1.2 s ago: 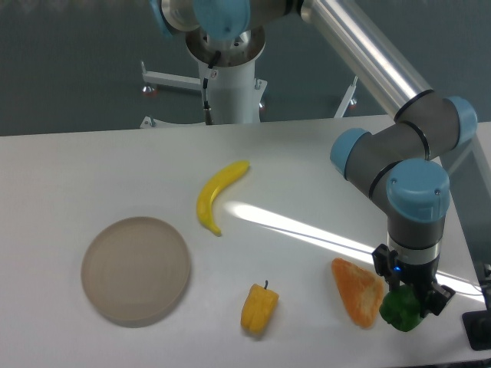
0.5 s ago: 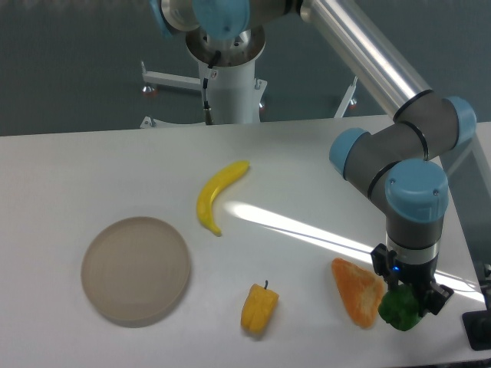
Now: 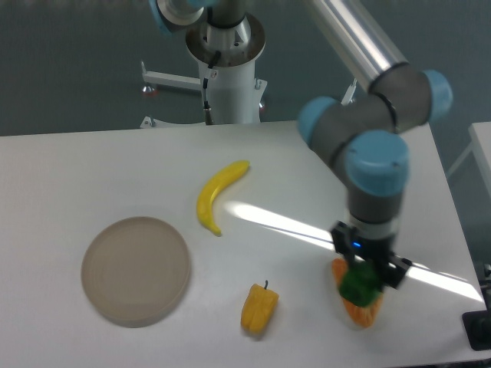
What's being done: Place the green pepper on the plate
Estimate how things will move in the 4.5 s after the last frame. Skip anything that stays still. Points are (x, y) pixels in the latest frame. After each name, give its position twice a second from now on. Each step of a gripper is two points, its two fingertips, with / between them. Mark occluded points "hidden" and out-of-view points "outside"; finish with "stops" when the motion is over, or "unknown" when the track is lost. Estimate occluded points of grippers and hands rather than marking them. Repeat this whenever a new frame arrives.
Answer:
green pepper: (361, 283) (255, 254) (213, 258) (170, 262) (137, 267) (137, 271) stops
gripper: (375, 283)/(362, 275) (268, 250)/(255, 244) (192, 238)/(179, 233) (150, 253)/(137, 249) (145, 261)/(132, 258) (145, 266)/(132, 263) (145, 266)/(132, 263) (147, 267)/(130, 262) (157, 266)/(117, 256) (156, 261)/(116, 248)

